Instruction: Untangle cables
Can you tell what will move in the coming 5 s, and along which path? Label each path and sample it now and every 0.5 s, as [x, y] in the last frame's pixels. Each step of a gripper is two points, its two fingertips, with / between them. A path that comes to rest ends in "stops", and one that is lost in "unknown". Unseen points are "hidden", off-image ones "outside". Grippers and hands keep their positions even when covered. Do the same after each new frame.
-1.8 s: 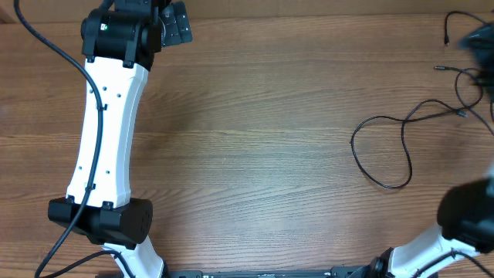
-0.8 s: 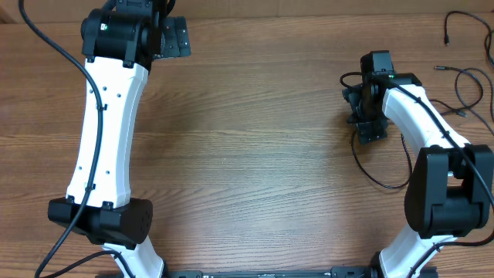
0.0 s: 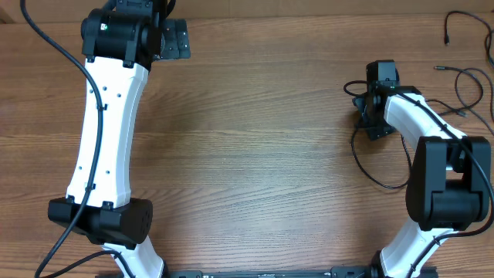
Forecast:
black USB cable: [411, 127] [411, 127] [400, 76] hidden hidden [482, 96] hidden hidden [484, 130] [479, 130] [478, 128]
robot's left gripper: [127, 46]/[174, 42] [126, 48]/[174, 44] [127, 46]/[174, 41] [127, 39]/[175, 34] [127, 32]/[175, 26] [127, 32]/[175, 26] [127, 32]/[175, 27] [127, 33]/[175, 27] [127, 36]/[175, 30] [127, 46]/[174, 41] [131, 47]/[178, 43]
robot's right gripper: [365, 107]/[376, 130] [367, 116]/[367, 116] [373, 19]/[373, 19] outside outside outside outside outside outside outside [481, 109]/outside

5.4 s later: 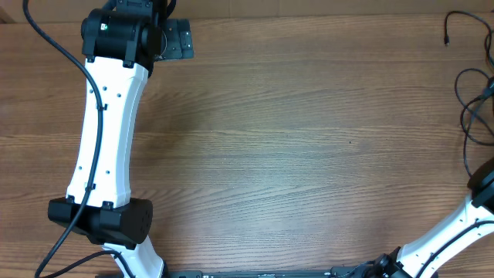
black USB cable: [476, 127] [468, 122] stops
robot's left gripper: [132, 47]/[179, 41] [132, 42]/[179, 36] outside outside [108, 17]/[166, 18] [109, 46]/[167, 47] [109, 44]/[167, 45] [109, 44]/[167, 46] [110, 42]/[169, 43] [111, 44]/[169, 43] [116, 46]/[172, 46]
robot's right gripper: outside outside outside outside [407, 33]/[473, 14] [439, 85]/outside [386, 94]/[425, 96] [354, 138]/[388, 135] [357, 145]/[390, 148] [354, 150]/[386, 154] [352, 146]/[384, 148]

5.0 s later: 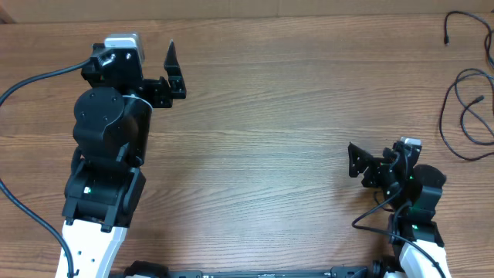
robot's left gripper: [116, 46]/[172, 46] [117, 48]/[172, 48] [117, 48]/[172, 49] [118, 51]/[173, 51] [117, 51]/[172, 51] [117, 51]/[172, 51] [118, 54]/[172, 54] [119, 56]/[173, 56] [129, 54]/[181, 56] [138, 84]/[184, 85] [108, 141]/[151, 135]
robot's right gripper: [352, 146]/[384, 148] [355, 139]/[390, 133] [363, 145]/[402, 140] [372, 144]/[412, 145] [371, 150]/[411, 153] [365, 165]/[402, 172] [360, 189]/[396, 199] stops

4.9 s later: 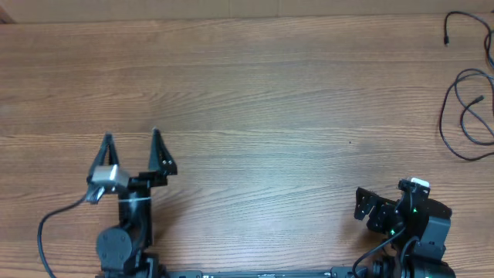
robot's left gripper: [112, 135]/[155, 131] [107, 161]/[147, 151] [123, 167]/[163, 160] [135, 162]/[177, 163] stops
robot's right gripper: [360, 191]/[395, 201] [360, 191]/[395, 201] [359, 191]/[395, 201] [360, 191]/[395, 201] [360, 191]/[395, 201] [360, 191]/[395, 201] [363, 170]/[401, 177] [353, 148]/[392, 141] [349, 159]/[387, 152] [343, 161]/[383, 151] [345, 161]/[387, 150]

